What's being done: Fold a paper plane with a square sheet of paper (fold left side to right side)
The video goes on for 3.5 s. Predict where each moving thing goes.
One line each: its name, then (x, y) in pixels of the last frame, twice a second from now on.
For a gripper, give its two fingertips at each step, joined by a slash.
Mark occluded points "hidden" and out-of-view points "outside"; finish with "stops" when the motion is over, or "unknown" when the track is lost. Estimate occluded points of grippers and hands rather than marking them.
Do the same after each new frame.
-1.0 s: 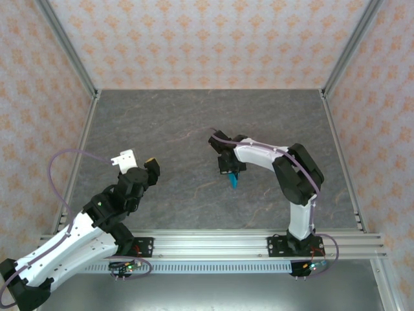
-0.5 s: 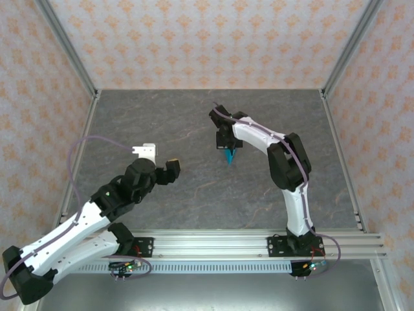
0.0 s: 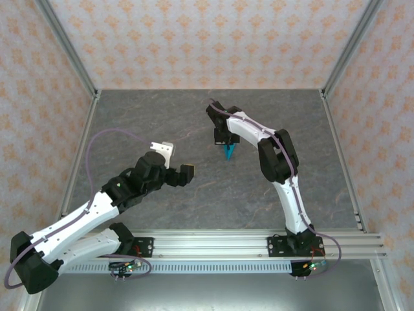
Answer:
robot's left gripper: (168, 161)/(191, 166) (170, 160)/(193, 166) (170, 159)/(193, 165) (155, 152)/(180, 154) (118, 146)/(144, 138) (100, 159)/(124, 148) (117, 150)/(140, 145) (121, 147)/(144, 144)
robot's right gripper: (228, 143)/(228, 143) (226, 146)/(229, 146) (225, 146)/(230, 146) (225, 141)/(233, 140) (248, 129)/(271, 130) (294, 151)/(317, 159) (284, 145)/(306, 152) (283, 142)/(304, 149)

